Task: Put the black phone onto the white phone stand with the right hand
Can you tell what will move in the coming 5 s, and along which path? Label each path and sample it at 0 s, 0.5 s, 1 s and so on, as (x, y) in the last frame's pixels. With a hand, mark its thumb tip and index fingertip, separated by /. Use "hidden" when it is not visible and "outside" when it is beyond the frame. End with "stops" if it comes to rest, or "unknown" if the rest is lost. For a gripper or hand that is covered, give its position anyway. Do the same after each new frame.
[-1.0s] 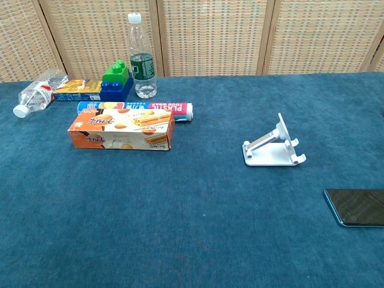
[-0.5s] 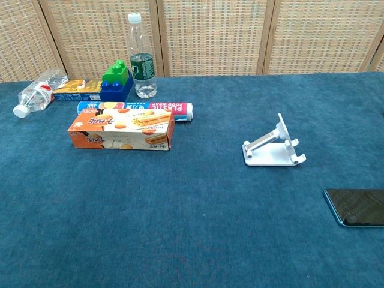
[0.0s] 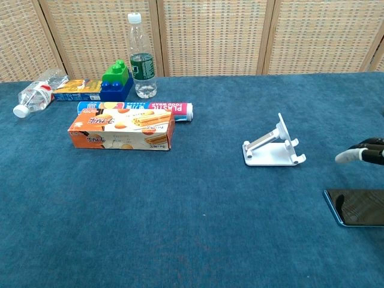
black phone: (379, 208) (379, 208) (379, 208) (381, 210) (370, 176) (333, 108) (302, 89) (288, 95) (282, 106) (283, 112) (287, 118)
right robot hand: (383, 227)/(336, 160) (371, 235)/(332, 175) (366, 237)/(334, 184) (363, 235)/(337, 190) (354, 195)/(333, 147) (318, 111)/(311, 75) (288, 81)/(290, 57) (276, 88)/(277, 66) (270, 102)/(270, 76) (271, 109)/(271, 81) (275, 118)/(274, 87)

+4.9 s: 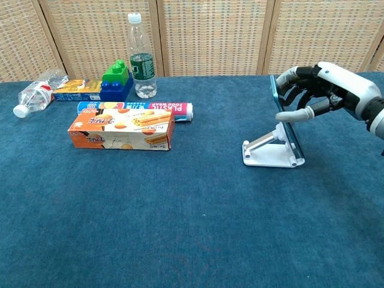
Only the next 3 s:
black phone: (287, 117) (284, 120) (281, 122) stops
right robot hand: (275, 117)/(275, 86) (272, 121)/(271, 90) (269, 123)/(268, 92) (269, 126)/(269, 94) (269, 134)/(264, 85) (293, 126)/(283, 68) outside

